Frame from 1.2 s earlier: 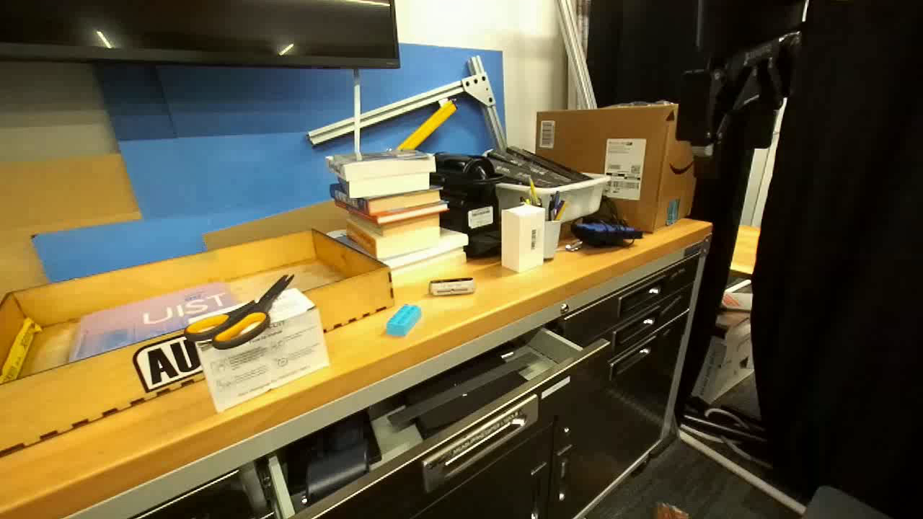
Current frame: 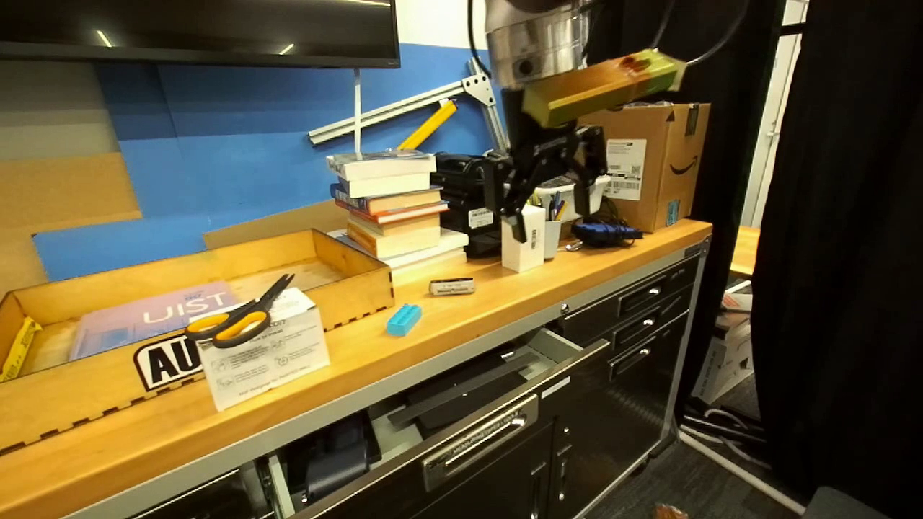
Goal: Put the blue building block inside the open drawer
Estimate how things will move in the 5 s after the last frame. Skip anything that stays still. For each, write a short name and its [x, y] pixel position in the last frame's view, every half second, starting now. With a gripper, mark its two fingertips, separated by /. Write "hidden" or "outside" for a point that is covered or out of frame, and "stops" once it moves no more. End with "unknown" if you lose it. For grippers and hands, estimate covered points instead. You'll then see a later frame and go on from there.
blue building block: [404, 320] [404, 320] [404, 320] [430, 320] [455, 319] [477, 324] [484, 352] [490, 380] [490, 390] stops
gripper: [579, 215]/[522, 240] [479, 277]/[419, 292] [423, 307]/[365, 313] [419, 319]/[375, 322] [429, 314]/[410, 315] [506, 323]/[485, 327] [527, 368]/[506, 370] [507, 379]/[487, 380] [513, 378]/[478, 378] [549, 376]/[494, 379] [588, 378]/[528, 392]

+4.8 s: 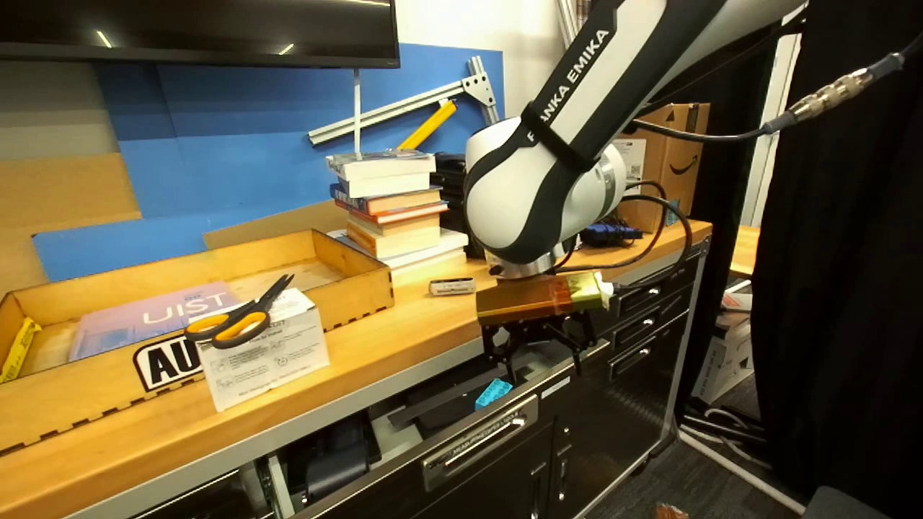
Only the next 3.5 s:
black drawer with metal handle: [444, 418] [444, 418] [444, 418] [440, 417] [432, 415] [425, 412] stops
gripper: [576, 372]/[516, 381] [596, 394]/[538, 416] [596, 399]/[538, 422] [554, 429]/[520, 442] [493, 430]/[491, 430] [468, 412]/[465, 412] [473, 416]/[463, 416] [527, 399]/[479, 409]

